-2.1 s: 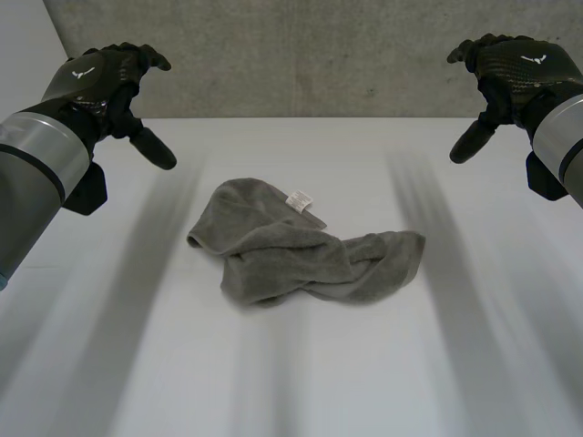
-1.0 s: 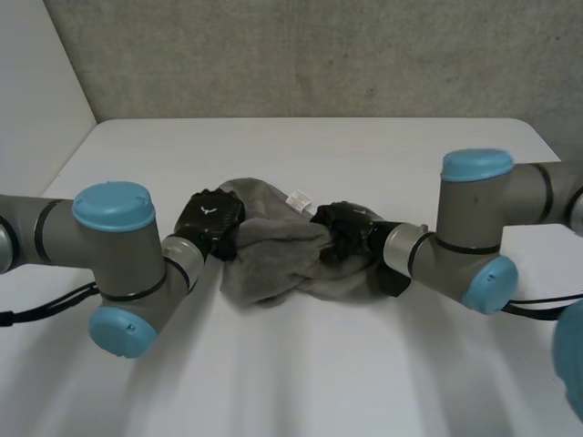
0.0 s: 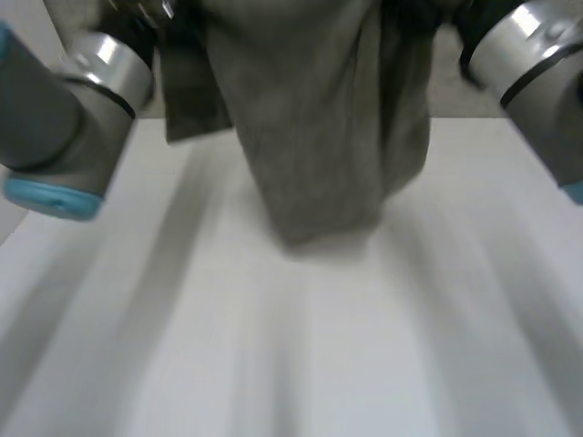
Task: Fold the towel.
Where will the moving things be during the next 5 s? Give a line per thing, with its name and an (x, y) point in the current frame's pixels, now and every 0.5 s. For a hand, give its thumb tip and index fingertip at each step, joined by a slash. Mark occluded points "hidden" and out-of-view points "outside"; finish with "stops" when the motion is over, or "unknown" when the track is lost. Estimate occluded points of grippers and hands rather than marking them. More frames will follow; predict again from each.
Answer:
grey towel: (302, 91) (303, 169) (304, 248) (297, 248) (297, 249) (295, 249) (292, 238) (284, 144) (292, 183) (303, 221) (309, 221)
left robot hand: (186, 38)/(196, 5) (193, 173)/(208, 136) (200, 309)/(220, 267) (185, 306)/(207, 264) (177, 300)/(199, 260) (171, 299)/(194, 257) (169, 269)/(186, 236) (138, 130)/(156, 95) (140, 209)/(158, 174) (144, 266)/(160, 233) (131, 252)/(144, 220)
right robot hand: (410, 27)/(394, 0) (397, 136)/(370, 102) (383, 245)/(346, 205) (386, 263)/(362, 243) (414, 284)/(379, 251) (412, 279)/(370, 249) (427, 255)/(390, 223) (436, 132)/(407, 97) (437, 220)/(406, 182) (445, 270)/(417, 232) (464, 263)/(439, 229)

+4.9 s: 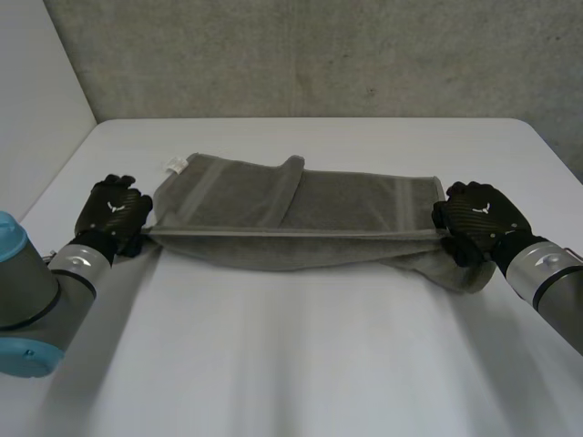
grey towel: (310, 218) (305, 229) (304, 230) (305, 228) (306, 226) (305, 225) (302, 224) (301, 225) (300, 227) (300, 227) (313, 227)
left robot hand: (134, 251)/(147, 220) (121, 253)/(135, 218) (121, 253)/(135, 218) (120, 238)/(136, 203) (119, 222)/(138, 188) (127, 209)/(147, 176) (149, 199)/(168, 169) (143, 193)/(166, 142) (136, 186)/(165, 116) (145, 275)/(175, 213) (146, 265)/(168, 214)
right robot hand: (462, 261)/(439, 224) (472, 272)/(439, 247) (470, 290)/(436, 255) (485, 256)/(452, 221) (499, 222)/(467, 186) (493, 201)/(464, 166) (456, 199)/(433, 167) (464, 193)/(440, 140) (472, 187)/(446, 113) (458, 275)/(432, 224) (503, 246)/(481, 214)

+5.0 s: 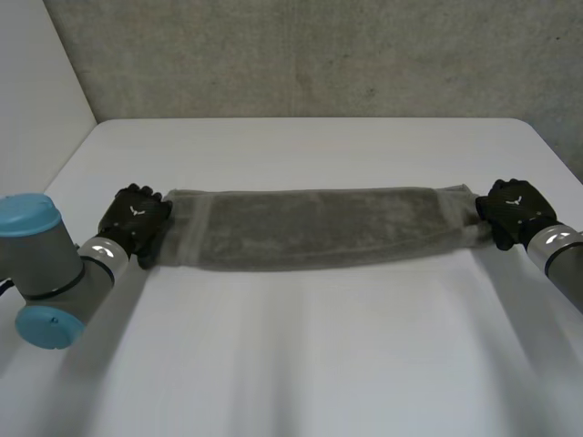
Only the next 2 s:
grey towel: (313, 227) (322, 229) (334, 230) (338, 237) (339, 239)
left robot hand: (146, 265)/(168, 214) (143, 262)/(167, 207) (143, 255)/(165, 192) (154, 230)/(173, 158) (233, 224)/(256, 147)
right robot hand: (503, 246)/(481, 214) (504, 252)/(482, 218) (494, 246)/(470, 212) (348, 252)/(316, 216) (371, 258)/(333, 206)

